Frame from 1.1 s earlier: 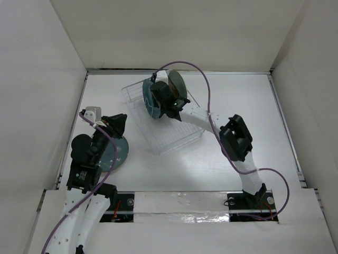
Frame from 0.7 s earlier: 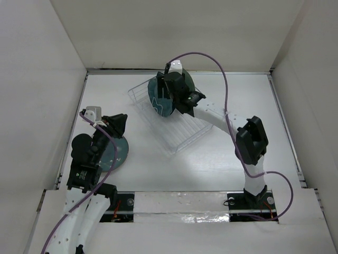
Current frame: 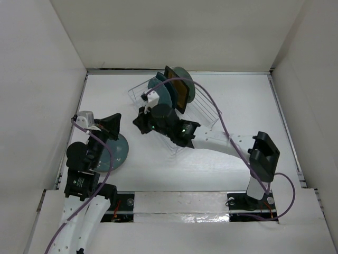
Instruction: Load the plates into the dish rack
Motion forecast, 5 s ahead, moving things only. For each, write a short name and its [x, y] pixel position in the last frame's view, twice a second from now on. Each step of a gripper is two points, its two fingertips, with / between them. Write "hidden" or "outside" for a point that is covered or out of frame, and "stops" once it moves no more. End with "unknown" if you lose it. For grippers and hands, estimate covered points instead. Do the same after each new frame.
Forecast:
large round teal plate: [110, 153] [110, 153] [109, 154] [108, 155] [112, 150] [121, 117] [138, 99] [153, 89] [148, 93] [146, 99] [147, 103]
robot's left gripper: [119, 112]/[119, 112] [114, 112]/[121, 112] [117, 113]/[123, 114] [117, 113]/[124, 114] [114, 112]/[121, 113] [109, 110]/[116, 111] [112, 111]/[120, 112] [115, 111]/[122, 112] stops
robot's right gripper: [135, 119]/[135, 119] [123, 145]/[134, 142] [118, 151]/[126, 151] [120, 150]/[120, 150] [125, 148]/[126, 148] [137, 115]/[138, 115] [167, 85]/[168, 85] [168, 86]/[169, 86] [162, 93]/[163, 92] [158, 97]/[159, 97] [150, 96]/[162, 93]

